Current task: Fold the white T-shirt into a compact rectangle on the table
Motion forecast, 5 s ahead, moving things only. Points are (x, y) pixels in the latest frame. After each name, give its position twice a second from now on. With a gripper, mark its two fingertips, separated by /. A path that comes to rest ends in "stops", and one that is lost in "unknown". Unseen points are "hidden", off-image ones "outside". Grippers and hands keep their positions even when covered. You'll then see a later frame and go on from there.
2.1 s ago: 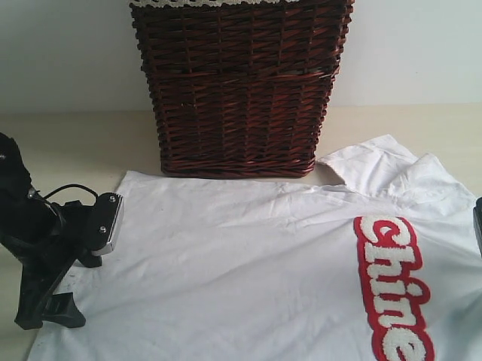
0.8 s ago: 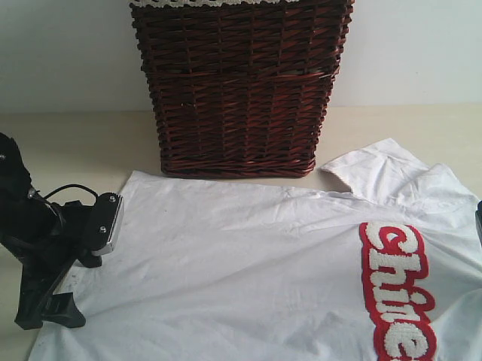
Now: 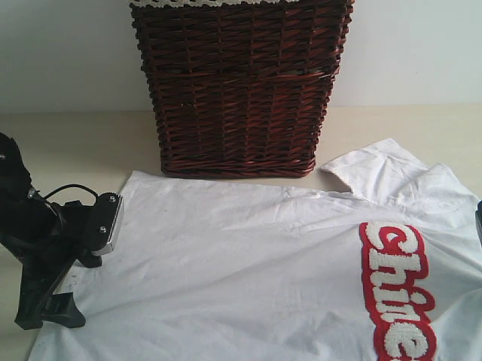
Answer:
white T-shirt with red lettering: (277, 274) (277, 274) (277, 274) (277, 273) (276, 272) (269, 262) (255, 172) (249, 105) (249, 112) (271, 218) (367, 291)
robot's left gripper: (125, 269)/(102, 328) (126, 269)/(105, 328) (127, 269)/(106, 328) (123, 288)/(121, 295) (125, 290)/(124, 293) (127, 209)/(127, 212) (65, 57)/(66, 60) outside outside outside outside

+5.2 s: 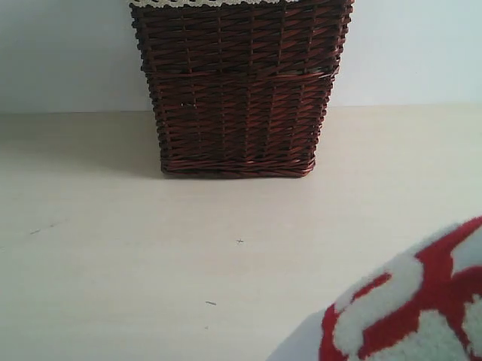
white T-shirt with red lettering: (399, 316) (376, 333) (290, 331) (258, 299) (245, 270) (246, 266) (265, 266) (284, 262) (288, 259) (287, 257) (286, 252)
robot's left gripper: outside outside outside outside outside (16, 185)/(18, 187) (32, 156)/(47, 166) (29, 154)/(55, 170) (65, 135)/(87, 155) (195, 199)/(196, 200) (177, 207)/(178, 207)

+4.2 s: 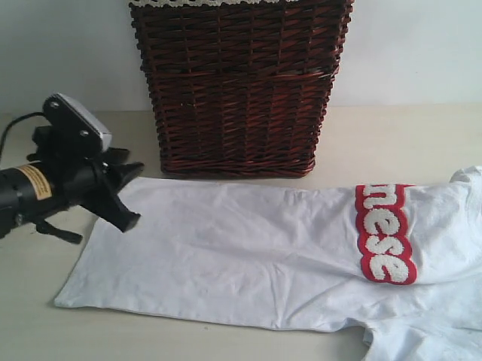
white T-shirt with red lettering: (288, 259) (286, 255) (285, 251) (285, 250) (287, 243) (289, 239) (284, 241) (279, 242) (281, 245) (286, 268) (288, 269)
robot's left gripper: (159, 156)/(172, 170) (195, 216)/(196, 217) (165, 210)/(165, 210) (174, 172)/(175, 172) (202, 219)/(203, 219) (200, 216)/(200, 216) (188, 220)/(188, 220) (194, 187)/(195, 188) (208, 190)/(209, 191) (206, 174)/(206, 174) (221, 201)/(221, 202)
robot's right gripper: outside outside (477, 94)/(478, 94) (472, 254)/(472, 254) (434, 244)/(434, 243) (471, 253)/(472, 253) outside (392, 250)/(393, 250) (374, 280)/(374, 280) (434, 335)/(433, 334) (426, 289)/(426, 289)

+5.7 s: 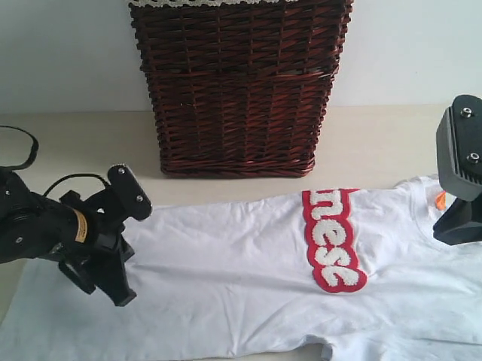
robot's left gripper: (153, 257)/(153, 257) (188, 214)/(188, 214) (252, 277)/(252, 277) (260, 242)/(261, 243) (87, 41)/(88, 41) outside outside outside outside outside outside
robot's right gripper: (444, 234)/(444, 234) (421, 299)/(414, 279) outside/(404, 339) outside (376, 311)/(370, 259) (458, 165)/outside outside outside outside outside outside

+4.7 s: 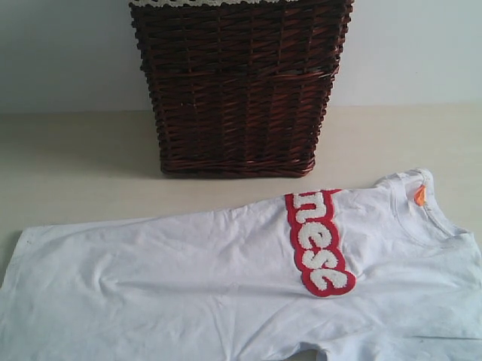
robot's right gripper: outside outside outside/(454, 357) outside outside outside outside outside outside outside outside

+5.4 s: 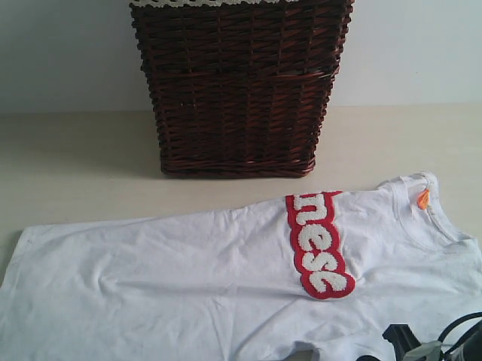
robot's right gripper: outside outside outside outside (352, 311)/(352, 309) (318, 258)/(319, 256) (318, 240)/(322, 232) (306, 229)/(331, 189) outside outside outside

